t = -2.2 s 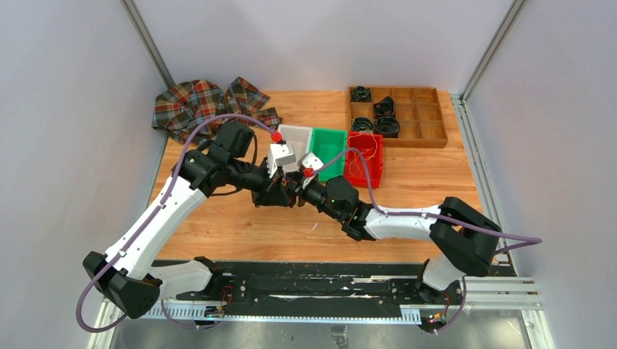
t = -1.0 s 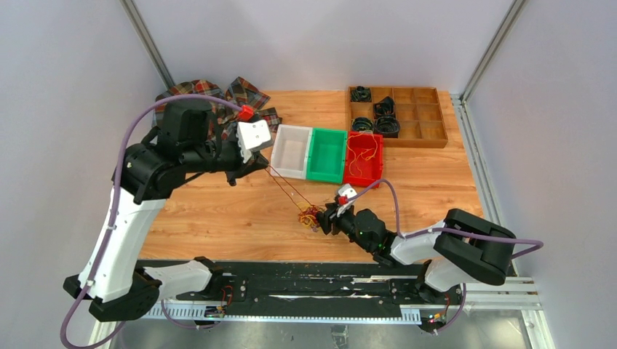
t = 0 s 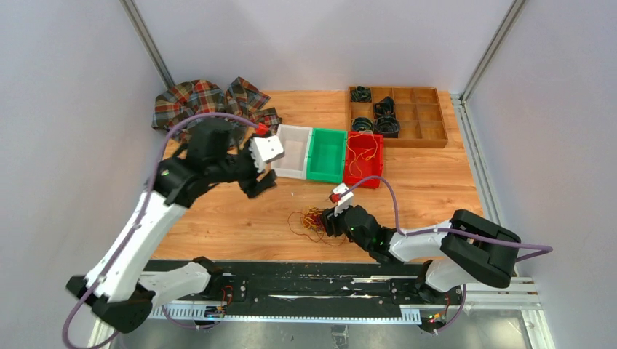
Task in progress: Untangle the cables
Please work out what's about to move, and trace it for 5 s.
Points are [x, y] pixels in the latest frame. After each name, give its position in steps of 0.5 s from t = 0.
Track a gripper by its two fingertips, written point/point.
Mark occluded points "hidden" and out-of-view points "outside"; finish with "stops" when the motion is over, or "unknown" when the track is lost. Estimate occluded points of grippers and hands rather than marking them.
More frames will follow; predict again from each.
tangled multicolour cable bundle: [315, 221] [315, 221] [315, 221] [308, 216] [295, 208] [297, 215] [297, 209] [302, 202] [309, 209] [316, 220] [317, 222]
thin red cable: [312, 225] [312, 225] [312, 225] [307, 219] [297, 210] [300, 218] [297, 217] [301, 217] [301, 212] [293, 194] [265, 159]
thin yellow cable: [313, 220] [313, 220] [313, 220] [307, 215] [295, 208] [296, 216] [296, 209] [302, 203] [308, 210] [315, 221] [315, 223]
robot's left gripper: [268, 162]/[277, 184] [289, 202]/[294, 218] [297, 210]/[300, 219] [298, 196]/[298, 197] [286, 193]/[286, 193] [287, 196]/[287, 197] [289, 197]/[289, 198] [289, 195]/[289, 196] [285, 189]/[285, 190] [266, 150]/[266, 150] [224, 82]/[224, 83]
robot's right gripper: [319, 216]/[329, 209] [319, 216]/[329, 210] [321, 217]/[330, 212] [325, 215]/[331, 212] [324, 207]/[340, 197] [295, 204]/[309, 185] [285, 198]/[297, 182] [284, 187]/[292, 178] [300, 197]/[305, 192] [311, 212]/[318, 207] [313, 214]/[323, 207]

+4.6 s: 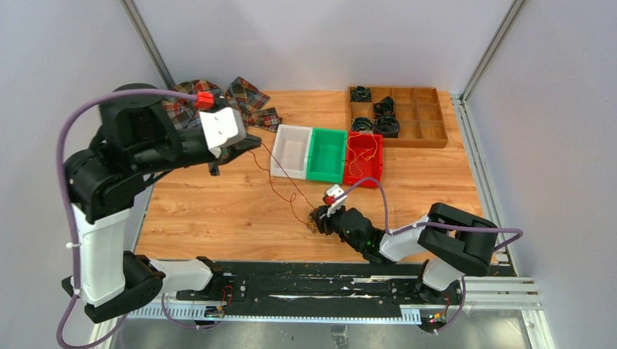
tangled multicolour cable bundle: [317, 222] [316, 222] [286, 233] [269, 240] [269, 240] [270, 239] [271, 238] [271, 238] [271, 236] [272, 227] [271, 220]
thin red cable: [286, 187] [256, 147] [235, 151] [248, 171] [248, 197] [242, 209] [239, 201] [233, 195] [236, 193] [242, 192] [242, 191]
thin yellow cable: [315, 223] [315, 223] [285, 235] [268, 242] [267, 242] [269, 241] [270, 240] [270, 240] [271, 237] [272, 227] [271, 221]
robot's left gripper: [262, 142]/[262, 142] [219, 77]/[220, 77] [175, 25]/[175, 25] [227, 86]/[227, 87] [219, 125]/[219, 125] [227, 178]/[234, 206] [253, 211]/[242, 238] [266, 212]/[255, 224] [265, 198]/[265, 199] [261, 202]/[261, 202] [265, 203]/[265, 204]
robot's right gripper: [311, 212]/[318, 207] [313, 214]/[323, 207] [315, 213]/[327, 205] [307, 210]/[320, 199] [272, 240]/[280, 226] [275, 234]/[277, 231] [279, 233]/[280, 231] [279, 232]/[280, 231] [282, 229]/[283, 228] [280, 212]/[291, 198] [266, 220]/[274, 203]

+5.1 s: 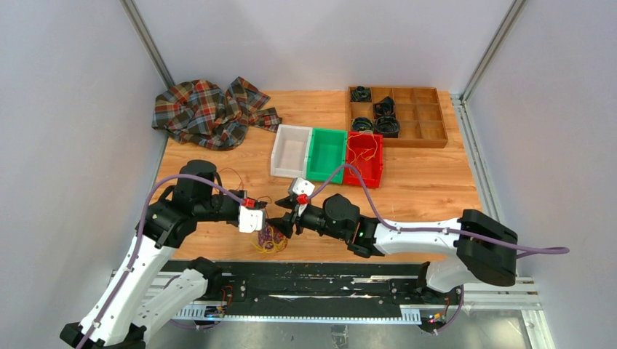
tangled multicolour cable bundle: [271, 237] [273, 221] [277, 225] [298, 238] stops
thin red cable: [244, 195] [249, 199] [260, 216] [261, 204] [271, 187] [270, 175] [263, 165] [260, 150] [262, 149] [286, 133] [305, 120]
thin yellow cable: [271, 241] [273, 222] [277, 227] [297, 241] [302, 241] stops
robot's left gripper: [267, 205]/[267, 205] [273, 206]/[273, 207] [274, 205]/[274, 206] [273, 185]/[273, 185] [264, 146]/[264, 146] [259, 133]/[260, 134] [241, 85]/[241, 86] [233, 76]/[234, 77] [222, 92]/[222, 92] [244, 99]/[244, 100] [281, 92]/[281, 92]
robot's right gripper: [266, 219]/[274, 203] [262, 214]/[268, 204] [272, 216]/[274, 212] [294, 231]/[297, 227] [299, 228]/[307, 219] [295, 186]/[312, 169] [269, 201]/[282, 180] [252, 202]/[262, 183] [264, 173]/[264, 172] [301, 118]/[302, 118] [319, 118]/[320, 118]

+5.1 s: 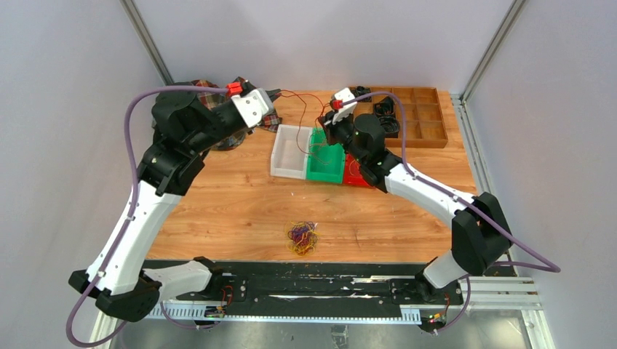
thin red cable: [307, 119] [312, 120] [319, 120] [326, 119] [331, 122] [329, 148] [328, 155] stops
robot's left gripper: [281, 92]/[281, 92] [288, 92]/[288, 92] [288, 90]/[289, 90] [310, 71]/[310, 71] [332, 77]/[333, 77] [320, 113]/[320, 113] [313, 126]/[313, 126] [326, 142]/[327, 143] [328, 150]/[329, 150] [326, 154]/[327, 157] [322, 119]/[332, 142]
robot's right gripper: [319, 118]/[320, 118] [331, 127]/[332, 126] [325, 137]/[337, 133] [338, 147]/[355, 144] [353, 154]/[370, 151] [360, 155]/[376, 153] [364, 158]/[380, 158] [368, 161]/[384, 161] [372, 159]/[387, 160] stops

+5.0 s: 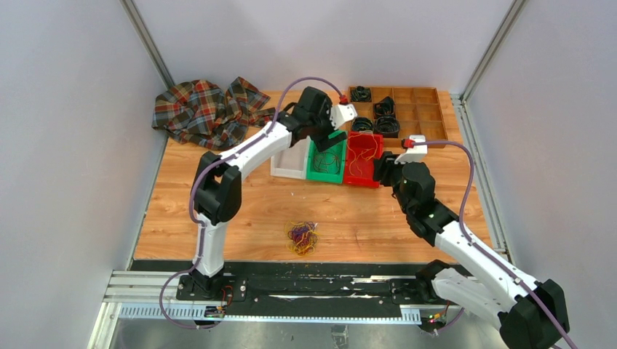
tangled multicolour cable bundle: [302, 237] [302, 237] [302, 237] [302, 237] [302, 237] [302, 237] [302, 237] [302, 237] [304, 223] [303, 220] [301, 209]
thin yellow cable: [302, 240] [302, 240] [302, 240] [302, 240] [302, 240] [302, 240] [301, 238] [300, 234] [302, 218] [302, 214] [301, 208]
robot's left gripper: [322, 121]/[332, 144] [295, 148]/[301, 176] [285, 202]/[285, 223] [296, 211]/[293, 225] [297, 210]/[297, 211] [294, 207]/[289, 226] [294, 219]/[292, 224] [294, 211]/[294, 212] [298, 194]/[298, 194] [296, 194]/[296, 195] [289, 206]/[289, 207]
robot's right gripper: [376, 159]/[390, 159] [365, 165]/[381, 163] [348, 186]/[360, 183] [355, 187]/[363, 185] [357, 186]/[360, 186] [356, 186]/[360, 185] [357, 187]/[360, 187] [352, 188]/[359, 186] [312, 202]/[327, 190] [298, 196]/[311, 184] [292, 184]/[303, 177]

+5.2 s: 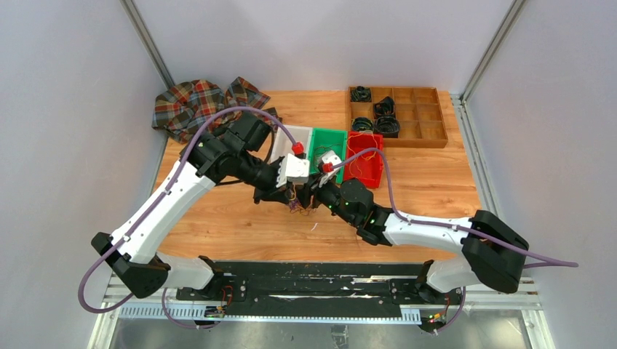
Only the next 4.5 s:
tangled multicolour cable bundle: [300, 202] [300, 210] [313, 216] [318, 220] [319, 220] [321, 220] [321, 220] [322, 219] [322, 219] [316, 216]
thin yellow cable: [300, 203] [300, 201] [305, 176] [283, 127] [269, 131] [278, 166] [288, 184] [299, 202] [302, 204] [296, 202]
robot's left gripper: [290, 202]/[290, 202] [298, 184]/[298, 185] [294, 146]/[294, 147] [262, 68]/[262, 69] [227, 48]/[227, 49] [253, 151]/[254, 151] [262, 194]/[269, 221] [301, 201]/[301, 223] [308, 208]/[307, 214] [306, 194]/[306, 194]
robot's right gripper: [290, 185]/[301, 177] [290, 190]/[298, 183] [302, 203]/[312, 196] [306, 209]/[318, 201] [310, 210]/[322, 202] [308, 202]/[317, 194] [313, 200]/[326, 190] [331, 192]/[343, 186] [337, 193]/[349, 187] [323, 205]/[339, 192]

